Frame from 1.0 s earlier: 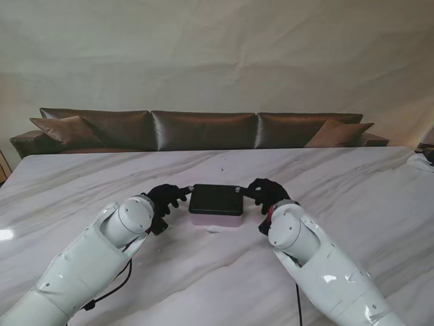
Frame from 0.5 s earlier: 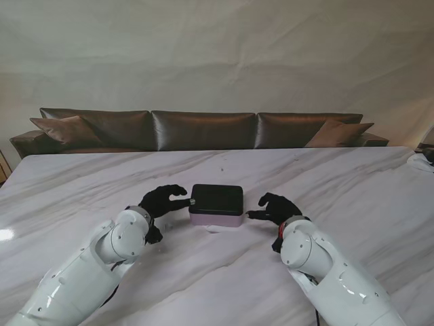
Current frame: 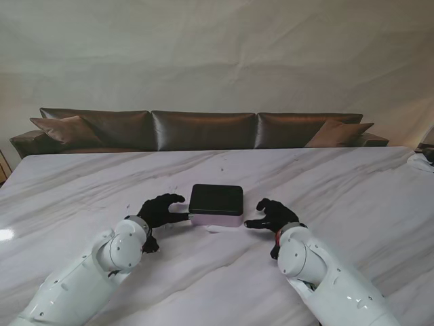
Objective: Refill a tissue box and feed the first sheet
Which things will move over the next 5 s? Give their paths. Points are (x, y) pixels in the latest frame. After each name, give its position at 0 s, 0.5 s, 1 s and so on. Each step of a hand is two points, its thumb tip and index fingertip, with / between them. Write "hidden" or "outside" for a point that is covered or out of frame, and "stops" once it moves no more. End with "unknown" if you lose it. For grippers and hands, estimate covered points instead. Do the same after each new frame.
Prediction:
pink tissue box with black base: (216, 206) (217, 206) (218, 206) (218, 208) (217, 210) (215, 212) (214, 212) (214, 214) (214, 217) stops
left black robot hand: (192, 216)/(184, 200) (196, 220)/(189, 203) (200, 220)/(193, 204) (201, 219)/(193, 205) (202, 212)/(191, 204) (201, 206)/(189, 203) (196, 196)/(186, 200) (192, 197)/(184, 201) (190, 204)/(183, 204) (188, 217)/(181, 206) (194, 226)/(187, 209)
right black robot hand: (245, 223)/(258, 208) (237, 225)/(250, 209) (230, 226)/(244, 210) (228, 224)/(244, 211) (228, 220)/(244, 211) (228, 215)/(244, 210) (230, 206)/(244, 206) (231, 206)/(245, 206) (232, 213)/(246, 208) (237, 224)/(249, 212) (235, 229)/(248, 215)

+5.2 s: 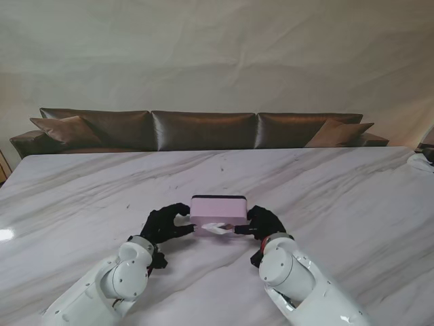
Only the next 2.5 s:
left black robot hand: (197, 228)/(191, 211) (199, 219)/(191, 209) (199, 212)/(189, 206) (195, 210)/(186, 206) (192, 210)/(187, 199) (189, 208)/(182, 190)
right black robot hand: (233, 230)/(247, 215) (230, 228)/(246, 218) (229, 223)/(245, 217) (232, 210)/(246, 211) (234, 203)/(248, 205) (237, 201)/(249, 193)

